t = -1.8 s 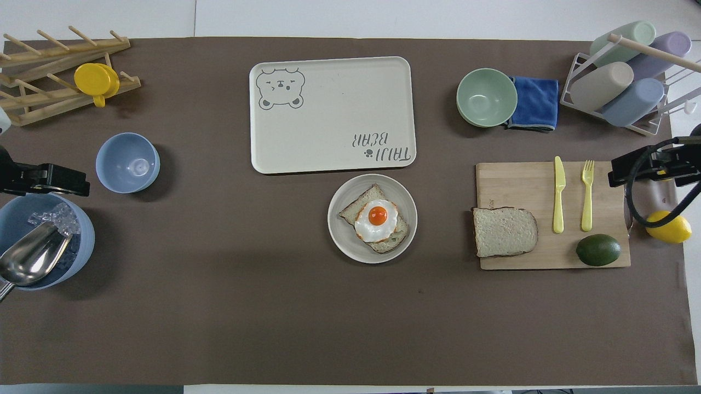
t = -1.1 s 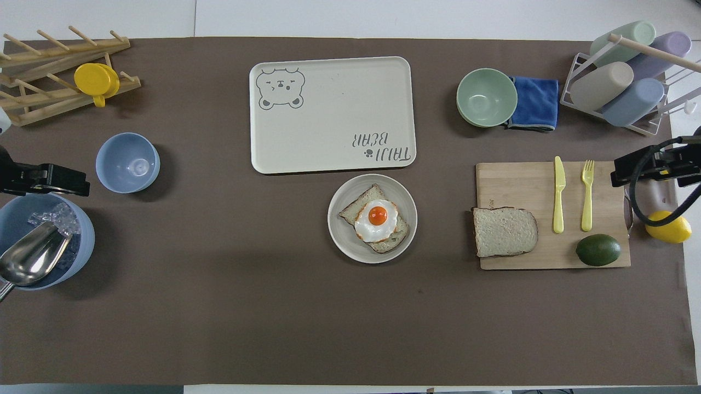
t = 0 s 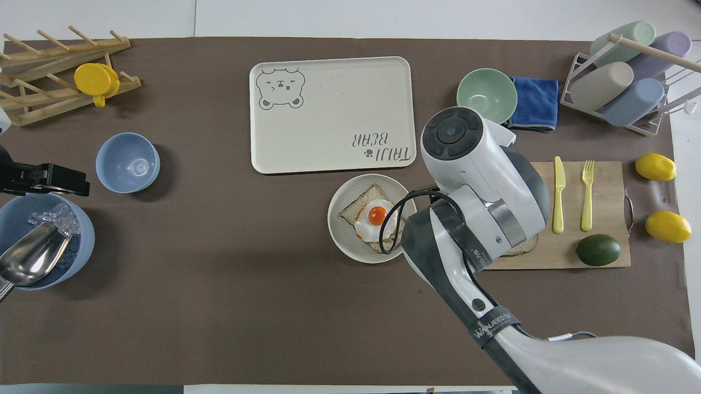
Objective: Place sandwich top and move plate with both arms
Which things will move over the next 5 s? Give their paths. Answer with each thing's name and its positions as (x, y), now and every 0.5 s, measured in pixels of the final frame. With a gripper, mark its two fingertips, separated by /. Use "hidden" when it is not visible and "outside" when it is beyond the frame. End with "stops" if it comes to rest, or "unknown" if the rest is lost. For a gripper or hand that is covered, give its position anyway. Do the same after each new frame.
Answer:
plain bread slice: (505, 232) (505, 232) (505, 232) (505, 232) (501, 230) (445, 223) (409, 224) (382, 223) (378, 220) stops
robot's right gripper: (494, 200)/(451, 209) (491, 218)/(455, 225) (487, 225)/(461, 230) (490, 229)/(467, 234) (485, 230)/(480, 232) (443, 222)/(440, 223) (386, 229)/(383, 230) (376, 223)/(372, 223) (367, 219)/(364, 220) (358, 218)/(352, 219) (366, 215)/(330, 219)

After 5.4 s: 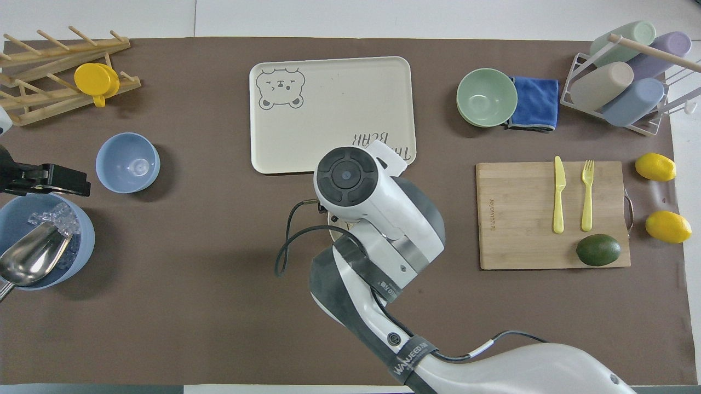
plain bread slice: hidden (376, 220) (376, 220) (376, 220) (376, 220) (376, 220) (378, 220) (374, 213) (360, 191) (333, 135) (334, 109)
round white plate: (372, 218) (372, 218) (372, 218) (372, 218) (372, 218) (372, 218) (374, 218) (370, 212) (356, 190) (330, 137) (332, 112)
bread slice with fried egg: hidden (373, 219) (373, 219) (373, 219) (373, 219) (373, 219) (375, 220) (371, 213) (358, 191) (332, 137) (333, 112)
robot's left gripper: (84, 188)/(23, 188) (143, 179)/(91, 182) (260, 176)/(218, 180) (318, 205)/(280, 207) (334, 213)/(300, 214) (338, 218)/(308, 218) (335, 220)/(322, 221) (334, 221)/(333, 221) (317, 200)/(316, 201) (281, 143)/(280, 144) (290, 122)/(289, 123)
robot's right gripper: (407, 195)/(362, 196) (542, 185)/(486, 180) (650, 190)/(589, 188) (649, 191)/(590, 193) (679, 196)/(621, 198) (677, 199)/(620, 202) (679, 199)/(622, 202) (694, 198)/(636, 201) (694, 190)/(633, 188) stops

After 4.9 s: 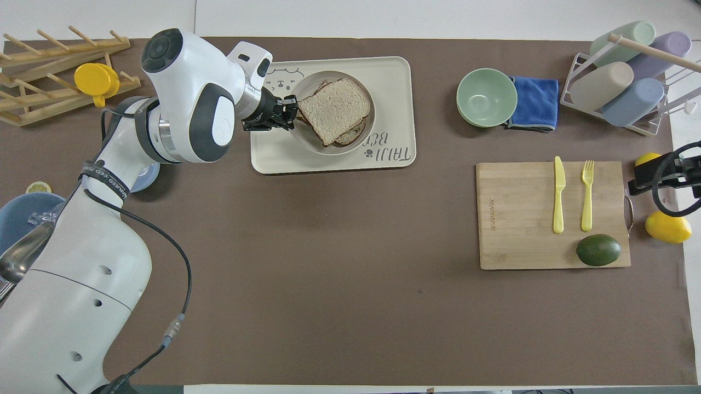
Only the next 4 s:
robot's left gripper: (289, 125)/(287, 126) (292, 120)/(290, 121) (294, 113)/(268, 124) (230, 90)/(194, 109) (148, 99)/(103, 117) (77, 138)/(21, 153) (76, 189)/(17, 196) (86, 178)/(26, 181) (74, 178)/(11, 182)

